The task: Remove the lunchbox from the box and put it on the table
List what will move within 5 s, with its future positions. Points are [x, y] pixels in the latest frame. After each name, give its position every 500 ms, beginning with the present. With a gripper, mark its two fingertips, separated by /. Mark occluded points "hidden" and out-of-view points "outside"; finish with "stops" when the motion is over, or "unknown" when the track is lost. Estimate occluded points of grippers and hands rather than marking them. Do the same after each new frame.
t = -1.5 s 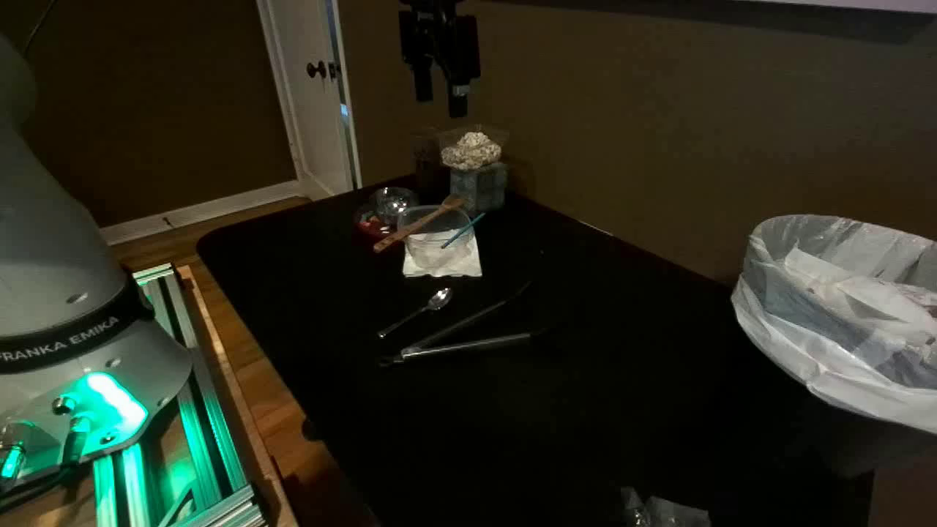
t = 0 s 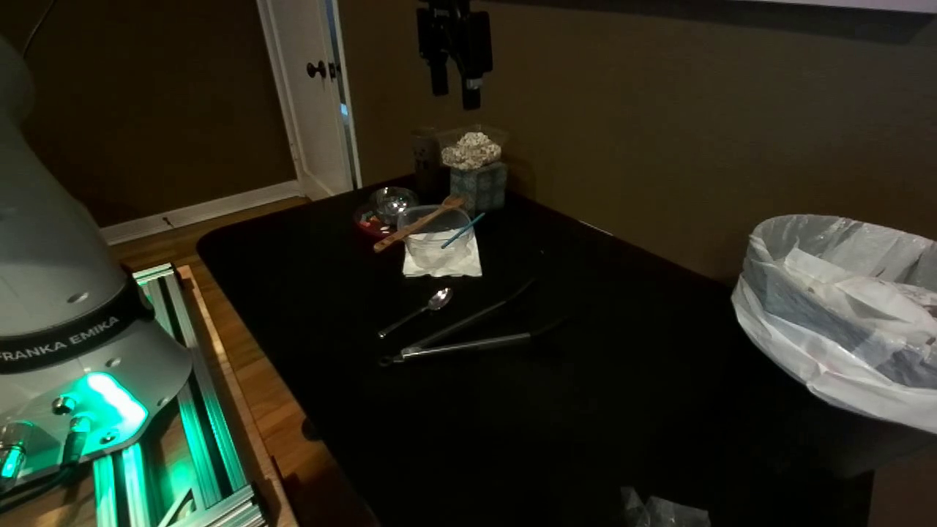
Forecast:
clear lunchbox with white pieces: [473, 148] [473, 148] [473, 148] [473, 148] [473, 148] [473, 148] [471, 148] [473, 148] [490, 144] [517, 154] [527, 159]
gripper: [474, 108]/[444, 96] [501, 89]/[469, 83] [498, 105]/[470, 98] [504, 99]/[477, 92] [492, 113]/[470, 103] [499, 138]/[477, 128] [505, 156]/[489, 148] [495, 151]/[492, 149] [498, 137]/[496, 135] [527, 148]/[525, 145] [525, 159]/[525, 156]

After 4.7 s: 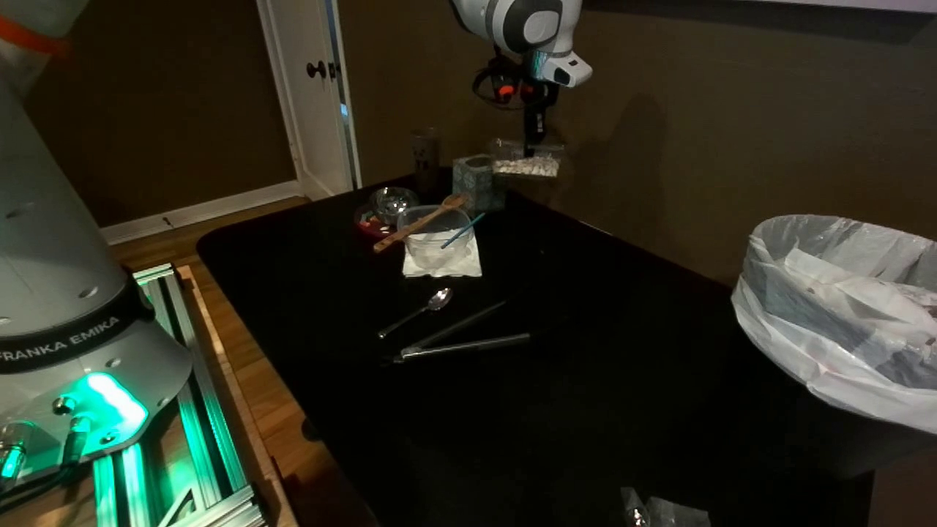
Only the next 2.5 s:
clear lunchbox with white pieces: [527, 158] [527, 159] [556, 178] [576, 202] [588, 219] [605, 224]
gripper: [530, 155]/[530, 153] [525, 157]/[525, 155] [552, 170]/[553, 166] [574, 204]/[577, 201] [577, 207]/[580, 204] [590, 221]/[593, 218]

